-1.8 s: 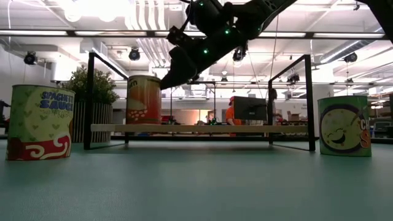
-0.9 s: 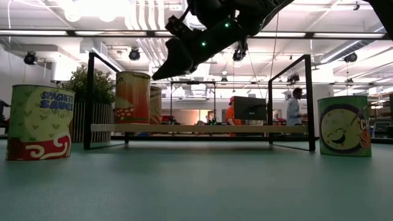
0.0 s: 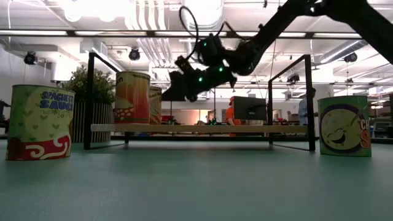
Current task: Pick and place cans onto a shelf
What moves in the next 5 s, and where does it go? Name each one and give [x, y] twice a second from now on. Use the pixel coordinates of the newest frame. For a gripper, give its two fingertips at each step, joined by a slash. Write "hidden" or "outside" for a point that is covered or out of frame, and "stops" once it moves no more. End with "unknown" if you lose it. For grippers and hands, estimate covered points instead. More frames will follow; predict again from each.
robot's right gripper: [156, 102]/[156, 102] [148, 92]/[149, 92] [140, 63]/[140, 63] [141, 84]/[141, 84] [141, 84]/[141, 84] [136, 72]/[136, 72] [142, 87]/[142, 87] [144, 82]/[144, 82] [155, 58]/[155, 58] [200, 29]/[200, 29] outside

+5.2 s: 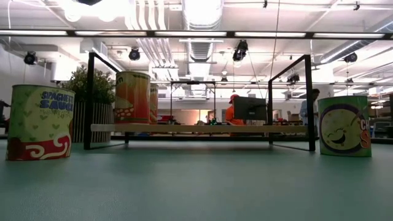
robot's left gripper: outside [3, 37]/[3, 37] outside outside outside outside outside outside outside outside outside

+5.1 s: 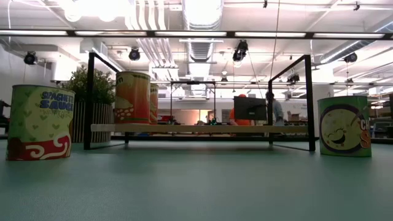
orange corn can: hidden hidden hidden hidden hidden hidden hidden [179, 20] [187, 60] [188, 79] [187, 90]
robot's left gripper: outside outside outside outside outside outside outside outside [187, 46]/[188, 44] [179, 82]/[189, 82] [181, 82]/[194, 81]

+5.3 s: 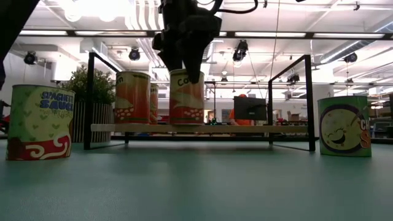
orange corn can: [187, 97] [186, 97] [185, 98] [184, 98] [184, 98] [184, 98] [181, 98] stops
robot's left gripper: [181, 82]/[194, 82] [183, 61]/[194, 59] outside outside outside outside outside stops
robot's right gripper: outside outside outside outside [217, 55]/[217, 55] [209, 91]/[209, 91] [200, 92]/[200, 92] [199, 70]/[199, 70] [183, 35]/[183, 35] outside outside

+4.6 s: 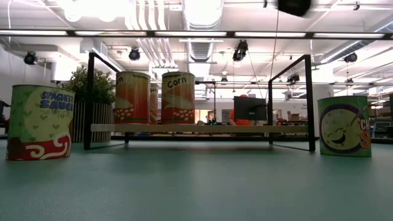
orange corn can: hidden hidden hidden hidden hidden [392, 95] [389, 94] [383, 91] [292, 38] [223, 30] [205, 87]
robot's right gripper: outside outside outside outside outside outside outside [379, 39]/[379, 39] outside [228, 4]/[228, 4] [199, 52]/[199, 52]

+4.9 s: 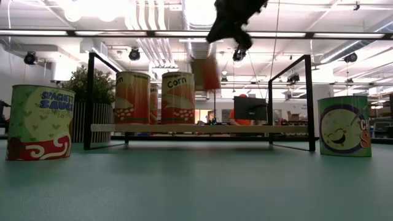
orange corn can: [205, 74] [205, 116] [205, 132] [204, 132] [204, 132] [203, 132] [202, 132] [203, 132] [201, 132] [209, 132] [209, 120]
robot's right gripper: [204, 43]/[204, 43] [202, 84]/[202, 84] [207, 107]/[207, 107] [208, 110]/[209, 110] [201, 116]/[214, 118] [197, 126]/[215, 128] [193, 130]/[211, 132] [195, 125]/[207, 127] [195, 127]/[208, 129] [198, 139]/[213, 141] [196, 124]/[208, 126]

